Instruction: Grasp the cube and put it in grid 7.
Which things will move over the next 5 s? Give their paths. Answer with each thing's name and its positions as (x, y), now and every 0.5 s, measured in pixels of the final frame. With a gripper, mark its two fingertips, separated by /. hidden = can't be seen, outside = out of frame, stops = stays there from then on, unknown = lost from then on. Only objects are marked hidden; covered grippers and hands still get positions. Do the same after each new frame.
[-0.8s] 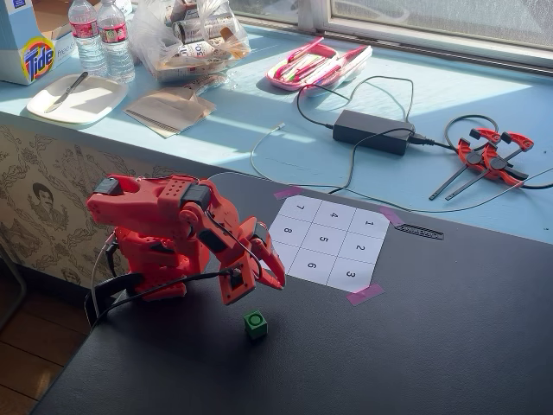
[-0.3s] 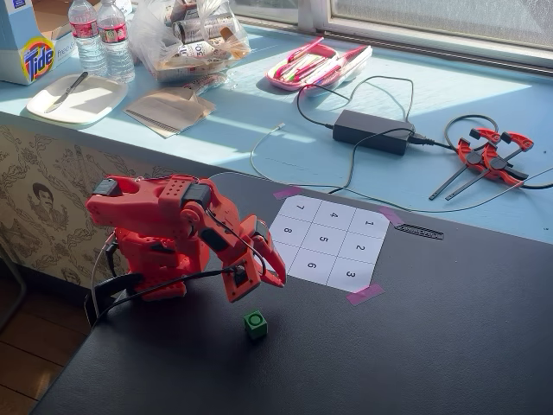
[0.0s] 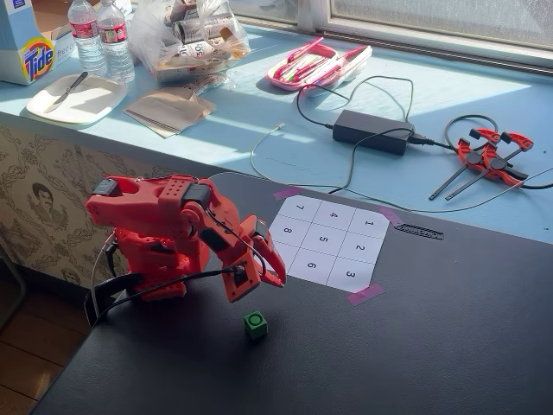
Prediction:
green cube: (256, 325) (256, 325) (256, 325) (256, 325) (256, 325) (256, 325) (256, 325) (256, 325) (256, 326) (265, 302) (297, 232)
red robot gripper: (283, 287)/(285, 284) (283, 287)/(285, 284) (283, 287)/(285, 284) (283, 287)/(285, 284) (272, 270)/(276, 266) (246, 287)/(269, 274) (233, 308)/(267, 289) (241, 328)/(272, 308) (245, 336)/(268, 320) (259, 314)/(274, 299) (300, 245)/(306, 227)

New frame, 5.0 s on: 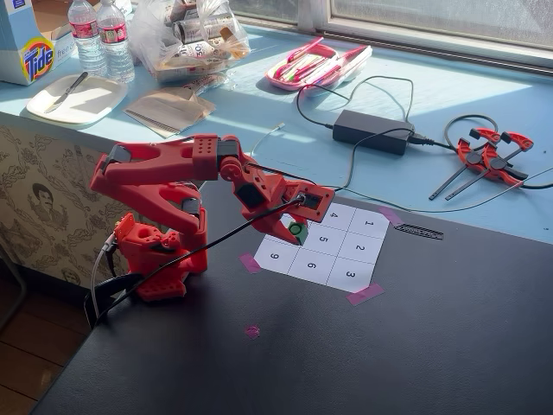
green cube: (297, 232) (296, 206) (299, 204) stops
red robot gripper: (300, 245)/(306, 227) (300, 214)/(299, 200) (302, 211)/(302, 197) (304, 209)/(305, 194) (332, 181)/(334, 162) (300, 230)/(303, 221) (279, 269)/(283, 265) (281, 283)/(284, 279) (286, 282)/(289, 279) stops

